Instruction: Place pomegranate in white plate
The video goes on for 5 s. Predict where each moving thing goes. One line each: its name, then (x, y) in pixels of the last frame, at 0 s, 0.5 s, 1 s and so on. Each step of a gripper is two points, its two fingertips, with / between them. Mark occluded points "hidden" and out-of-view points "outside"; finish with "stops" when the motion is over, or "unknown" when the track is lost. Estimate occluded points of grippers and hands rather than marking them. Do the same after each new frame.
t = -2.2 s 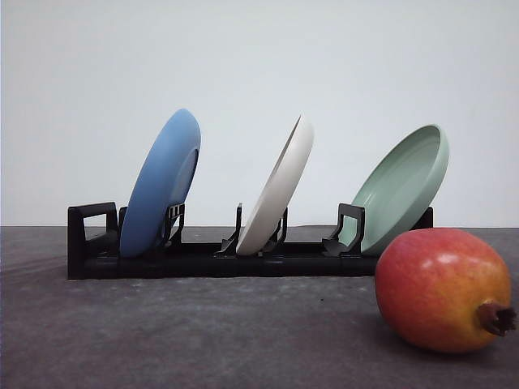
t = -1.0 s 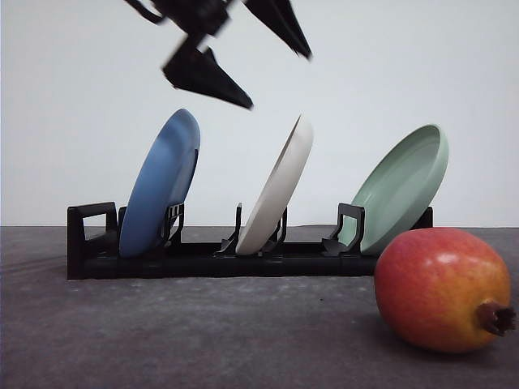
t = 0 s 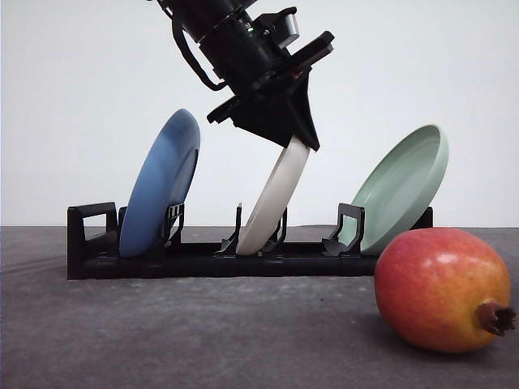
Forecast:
white plate: (275, 185) (274, 180) (247, 126) (201, 55) (164, 94) (146, 259) (140, 323) stops
robot's left gripper: (322, 156)/(323, 155) (319, 151)/(320, 151) (310, 30)/(311, 30) outside (226, 14)/(227, 13) (211, 294)/(212, 295) (245, 357)/(254, 373) (214, 228)/(269, 258) outside outside outside
robot's right gripper: outside outside outside outside outside outside outside outside (416, 72)/(477, 120) (376, 238)/(455, 264) (362, 313)/(444, 329)

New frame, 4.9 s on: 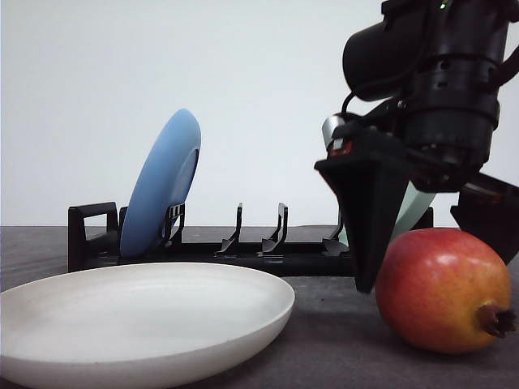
red pomegranate: (444, 290) (445, 284) (321, 188) (263, 218) (204, 249) (158, 273) (160, 274) stops
robot's right gripper: (359, 301)/(442, 319) (406, 331)/(463, 336) (253, 215)/(304, 229) (116, 295)/(178, 300) (102, 299)/(170, 304) (81, 304)/(179, 310) (154, 111)/(237, 142) outside outside outside outside

